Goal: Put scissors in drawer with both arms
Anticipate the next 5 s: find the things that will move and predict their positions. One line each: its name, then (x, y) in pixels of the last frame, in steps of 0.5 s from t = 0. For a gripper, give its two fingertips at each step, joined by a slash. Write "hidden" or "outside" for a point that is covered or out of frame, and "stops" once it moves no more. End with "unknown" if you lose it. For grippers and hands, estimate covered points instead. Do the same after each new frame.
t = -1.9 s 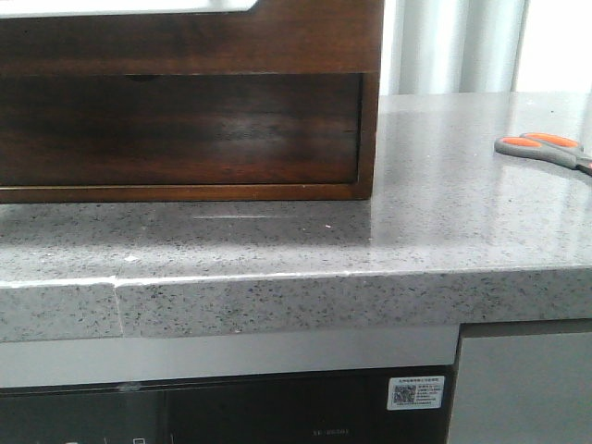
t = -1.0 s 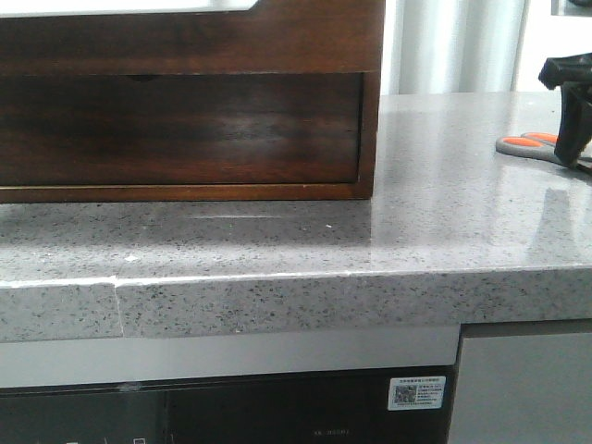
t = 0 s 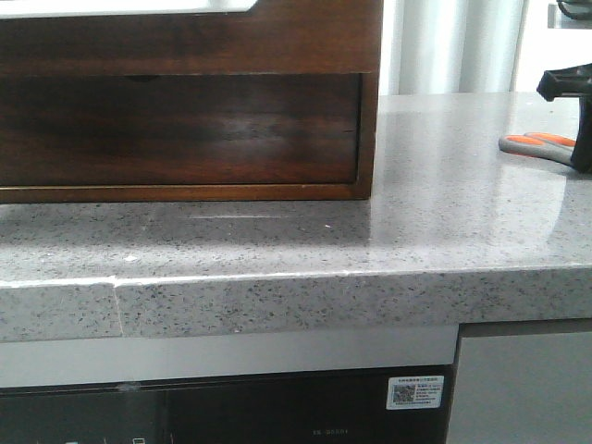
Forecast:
grey and orange scissors: (556, 152) (552, 144) (542, 54) hidden hidden hidden hidden hidden hidden hidden hidden
right gripper: (581, 171)/(590, 165) (588, 149)/(590, 144) (586, 53)/(590, 50) outside outside outside outside outside outside outside outside

